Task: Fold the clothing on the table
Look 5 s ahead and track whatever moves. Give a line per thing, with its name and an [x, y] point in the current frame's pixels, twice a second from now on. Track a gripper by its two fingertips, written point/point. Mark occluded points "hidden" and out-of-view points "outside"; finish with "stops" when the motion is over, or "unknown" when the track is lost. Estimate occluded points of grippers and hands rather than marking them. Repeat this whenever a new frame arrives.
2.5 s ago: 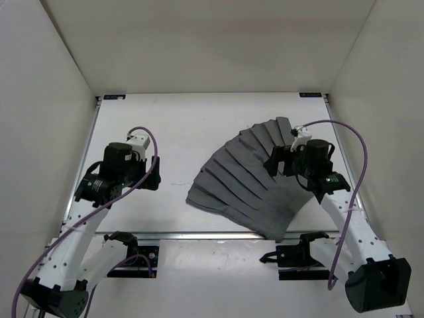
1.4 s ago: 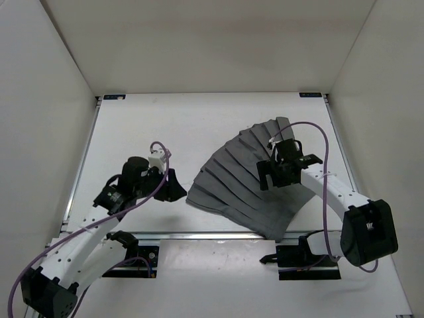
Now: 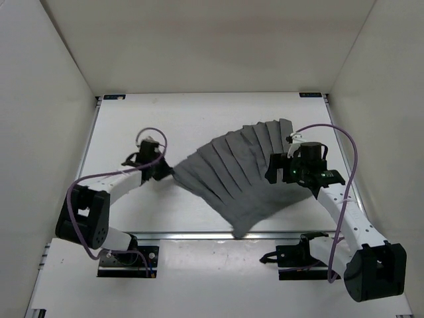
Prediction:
grey pleated skirt: [246, 174] [228, 169] [214, 166] [213, 166] [212, 167] [213, 164] [220, 154] [218, 148] [210, 92] [221, 156] [222, 165]
robot's left gripper: [172, 171]/[172, 171] [160, 159]/[172, 155] [164, 201]/[177, 197] [172, 210]/[185, 204] [172, 216]/[184, 210] [175, 213]/[175, 213] [168, 141]/[168, 141] [161, 100]/[161, 100] [160, 97]/[160, 97] [174, 191]/[174, 191] [170, 206]/[175, 205]
robot's right gripper: [266, 175]/[286, 172] [261, 181]/[279, 179] [257, 198]/[270, 199] [255, 197]/[263, 198] [255, 200]/[255, 200] [256, 202]/[256, 202] [263, 146]/[263, 146] [259, 105]/[259, 105] [265, 92]/[265, 92] [260, 186]/[260, 186] [261, 204]/[264, 205]

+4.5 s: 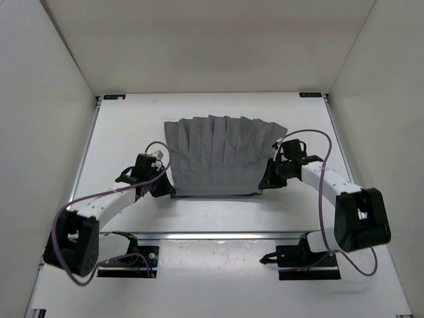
grey pleated skirt: [221, 156] [222, 164] [222, 168] [223, 167] [225, 170] [227, 175] [228, 174] [229, 170] stops
robot's left gripper: [174, 191]/[174, 191] [170, 206]/[175, 205] [165, 211]/[176, 207] [170, 207]/[170, 207] [170, 205]/[170, 205] [171, 197]/[171, 197] [175, 174]/[175, 174] [176, 148]/[184, 142] [167, 171]/[177, 165] [169, 200]/[179, 192] [172, 193]/[179, 186]
robot's right gripper: [260, 186]/[260, 186] [261, 204]/[264, 205] [257, 208]/[266, 210] [258, 210]/[258, 210] [263, 207]/[263, 207] [275, 205]/[275, 205] [273, 183]/[273, 183] [264, 144]/[272, 149] [272, 171]/[284, 178] [271, 183]/[281, 192] [273, 178]/[281, 187]

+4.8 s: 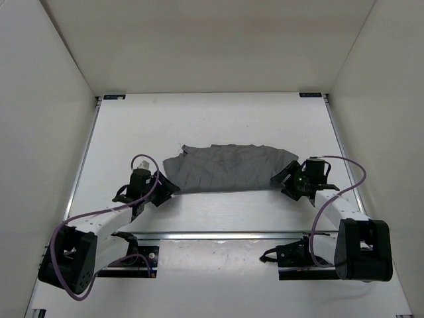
grey pleated skirt: [229, 169] [229, 169] [217, 167] [206, 166] [200, 165] stops
robot's left gripper: [170, 195]/[179, 188] [177, 188]/[177, 188] [179, 187]/[179, 187] [178, 187]/[178, 187] [177, 188]/[177, 188] [176, 188]/[176, 188] [169, 192]/[176, 186] [173, 186]/[179, 180] [178, 178]/[182, 174] [177, 184]/[183, 178] [175, 189]/[181, 183]
robot's right gripper: [273, 179]/[281, 189] [279, 186]/[279, 186] [267, 148]/[267, 148] [205, 161]/[205, 161] [188, 175]/[188, 175] [176, 184]/[176, 183] [185, 171]/[190, 168] [207, 170]/[212, 169] [211, 167]/[215, 166] stops

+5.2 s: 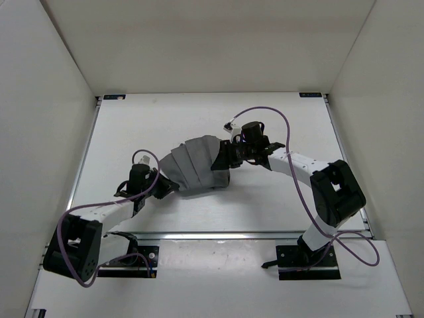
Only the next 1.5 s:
robot's left gripper: [178, 184]/[178, 184] [174, 171]/[174, 171] [172, 172]/[179, 165] [159, 165]/[176, 160]
robot's right gripper: [212, 168]/[216, 167] [212, 171]/[212, 171] [203, 179]/[203, 179] [220, 154]/[228, 151]

